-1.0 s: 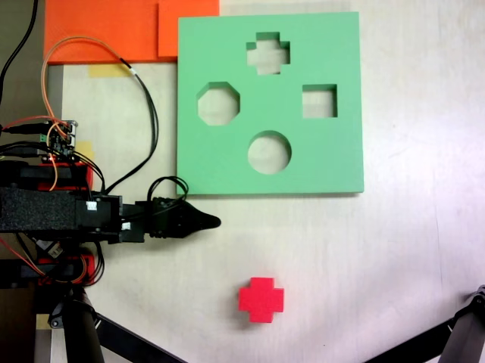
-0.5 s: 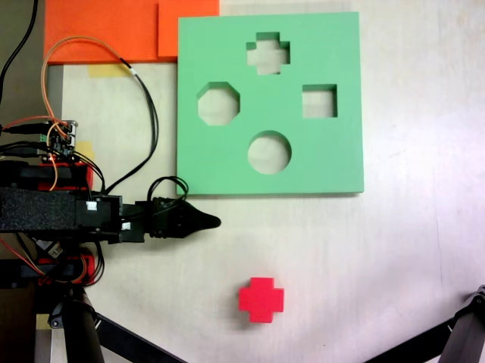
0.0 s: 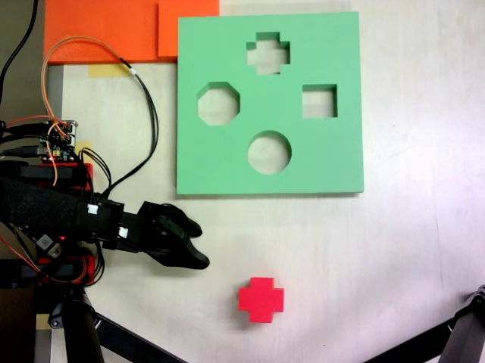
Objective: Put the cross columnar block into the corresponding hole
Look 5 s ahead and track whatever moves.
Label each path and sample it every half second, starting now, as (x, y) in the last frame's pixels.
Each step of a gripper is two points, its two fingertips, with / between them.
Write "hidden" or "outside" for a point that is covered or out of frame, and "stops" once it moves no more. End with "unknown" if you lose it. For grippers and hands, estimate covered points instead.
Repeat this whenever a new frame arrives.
red cross-shaped block: (261, 299) (261, 299) (261, 299) (261, 299) (261, 299) (264, 294) (261, 269) (254, 162) (256, 71) (252, 62) (265, 50)
black robot gripper: (208, 263)/(201, 232) (201, 296)/(203, 249) (216, 324)/(222, 265) (232, 347)/(240, 278) (254, 348)/(258, 278) (264, 315)/(266, 274) (258, 289)/(262, 248) (249, 182)/(255, 141) (249, 93)/(255, 51) (246, 84)/(251, 42) (258, 72)/(264, 30)

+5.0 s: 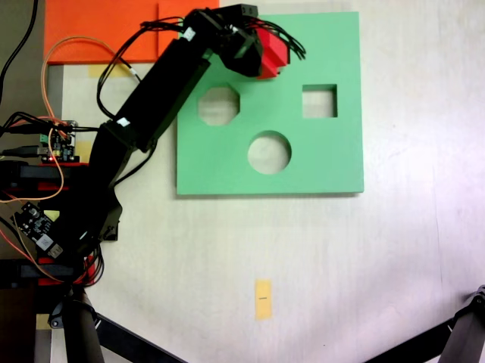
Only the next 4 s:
black robot gripper: (258, 72)/(264, 30) (257, 66)/(264, 24) (259, 71)/(264, 26) (252, 82)/(257, 25) (246, 93)/(249, 24) (229, 192)/(221, 130) (234, 244)/(221, 225) (220, 227)/(217, 225) (220, 227)/(217, 225)

